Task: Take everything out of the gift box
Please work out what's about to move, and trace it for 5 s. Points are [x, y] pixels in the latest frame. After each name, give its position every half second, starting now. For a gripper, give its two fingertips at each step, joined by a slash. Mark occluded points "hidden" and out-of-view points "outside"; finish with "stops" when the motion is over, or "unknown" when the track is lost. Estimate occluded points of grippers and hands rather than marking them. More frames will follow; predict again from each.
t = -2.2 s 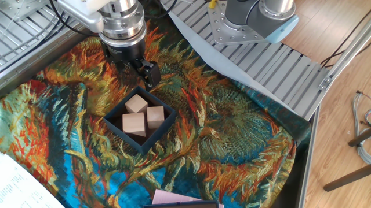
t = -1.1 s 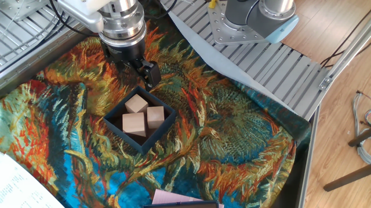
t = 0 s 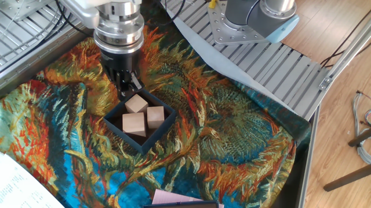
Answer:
gripper: [123, 98]/[122, 97] [128, 104]/[127, 103] [126, 105]/[125, 104] [125, 102]/[124, 102] [125, 102]/[124, 101] [125, 101]/[123, 99] [137, 104]/[128, 96] [146, 104]/[131, 96] [151, 101]/[129, 95] [149, 99]/[125, 97] [147, 102]/[123, 102]

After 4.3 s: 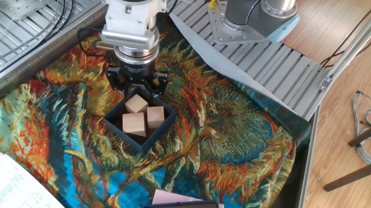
gripper: [151, 100]/[128, 97] [148, 101]/[124, 100] [147, 102]/[123, 102] [146, 100]/[123, 100] [148, 100]/[123, 100] [148, 103]/[124, 104] [146, 109]/[122, 110] [145, 114]/[121, 113] [148, 116]/[122, 116] [144, 120]/[118, 119] [143, 123]/[118, 122]

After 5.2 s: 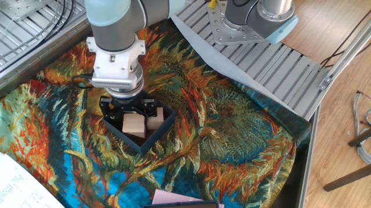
large wooden cube: [134, 125] [136, 126] [136, 126] [134, 126] [131, 127] [131, 126] [132, 122] [133, 106] [128, 98] [124, 88] [121, 81]
gripper: [145, 123]/[120, 122] [147, 122]/[122, 121] [148, 124]/[122, 123] [146, 129]/[121, 127] [142, 131]/[119, 129] [142, 132]/[123, 131] [141, 122]/[124, 121] [142, 109]/[124, 107] [136, 99]/[119, 98] [132, 90]/[116, 88] [128, 82]/[113, 81]

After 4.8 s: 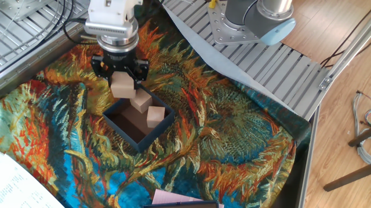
large wooden cube: [123, 84] [118, 76] [115, 74] [113, 77] [112, 82] [111, 87] [110, 92] stops
gripper: [131, 87]/[115, 85] [126, 78]/[111, 78] [122, 76]/[107, 75] [121, 78]/[106, 78] [120, 83]/[105, 83] [119, 89]/[104, 89] [119, 93]/[101, 94] [121, 95]/[97, 97] [126, 91]/[97, 94] [129, 88]/[103, 92] [131, 90]/[112, 92]

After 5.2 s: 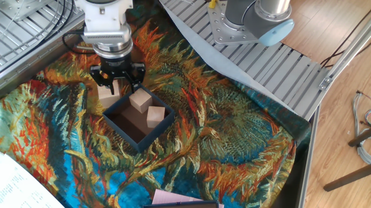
small wooden cube: [155, 117] [155, 117] [155, 117] [155, 117] [155, 117] [155, 117] [155, 117] [155, 117] [155, 117] [152, 117] [147, 116]
gripper: [132, 91]/[115, 93] [136, 97]/[118, 99] [139, 103]/[121, 105] [147, 105]/[128, 108] [151, 107]/[132, 110] [152, 110]/[133, 111] [155, 112]/[136, 111] [162, 113]/[142, 111] [165, 115]/[146, 113] [162, 117]/[143, 115] [157, 117]/[138, 115]

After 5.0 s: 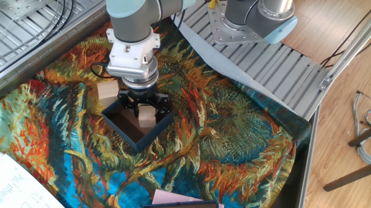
small wooden cube: [147, 116] [147, 116] [148, 116] [148, 116] [148, 116] [148, 116] [148, 116] [148, 116] [148, 116] [146, 113] [137, 96]
dark blue gift box: [138, 118] [138, 118] [138, 118] [138, 118] [138, 118] [138, 118] [138, 118] [138, 118] [138, 118] [138, 116] [138, 104]
gripper: [157, 117]/[138, 115] [157, 115]/[137, 113] [155, 110]/[134, 109] [156, 107]/[133, 107] [156, 105]/[132, 108] [155, 105]/[131, 112] [154, 107]/[132, 117] [155, 113]/[140, 121] [153, 112]/[141, 117] [146, 100]/[133, 104] [141, 91]/[128, 95]

